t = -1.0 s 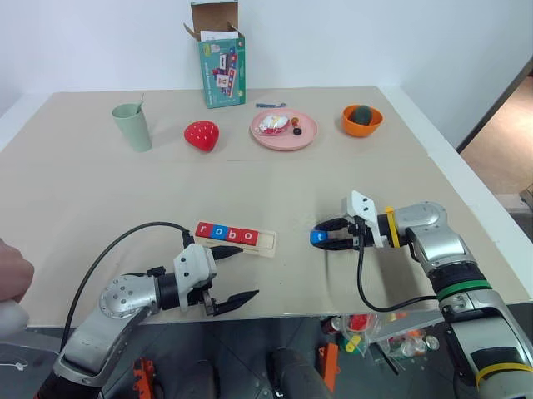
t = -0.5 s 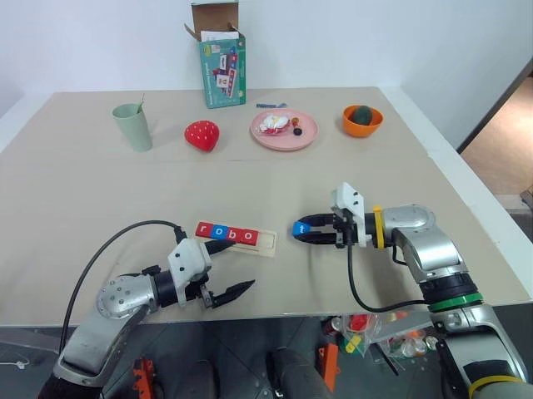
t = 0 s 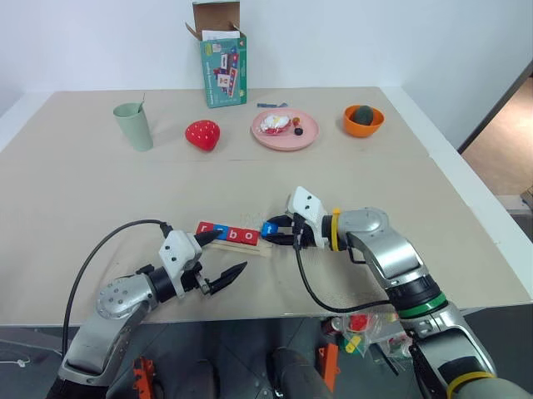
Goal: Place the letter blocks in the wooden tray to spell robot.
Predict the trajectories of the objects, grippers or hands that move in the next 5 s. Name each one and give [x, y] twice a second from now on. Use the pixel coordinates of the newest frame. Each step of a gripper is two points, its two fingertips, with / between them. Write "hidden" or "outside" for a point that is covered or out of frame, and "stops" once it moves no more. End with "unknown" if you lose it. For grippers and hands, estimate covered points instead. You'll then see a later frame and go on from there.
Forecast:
right gripper: [266, 222]/[262, 238] [264, 226]/[260, 241] [266, 227]/[261, 242] [261, 230]/[256, 245] [264, 229]/[259, 244] [266, 230]/[262, 245] [260, 230]/[256, 245] [259, 227]/[253, 246] [259, 224]/[249, 254] [265, 230]/[258, 248] [272, 237]/[269, 242]

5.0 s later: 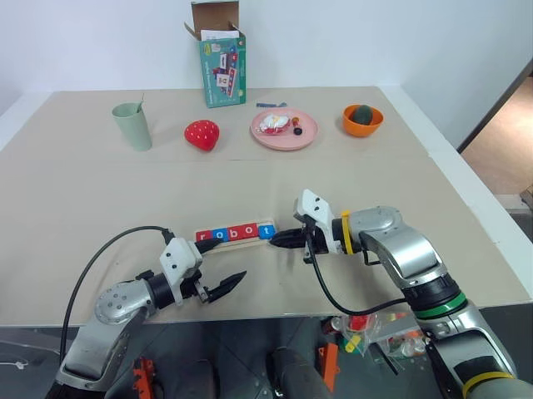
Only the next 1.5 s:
left gripper: [223, 239]/[247, 271] [220, 240]/[245, 270] [217, 240]/[243, 268] [196, 224]/[223, 249]
right gripper: [272, 237]/[269, 242] [271, 234]/[268, 239] [269, 229]/[267, 235] [273, 210]/[270, 219]

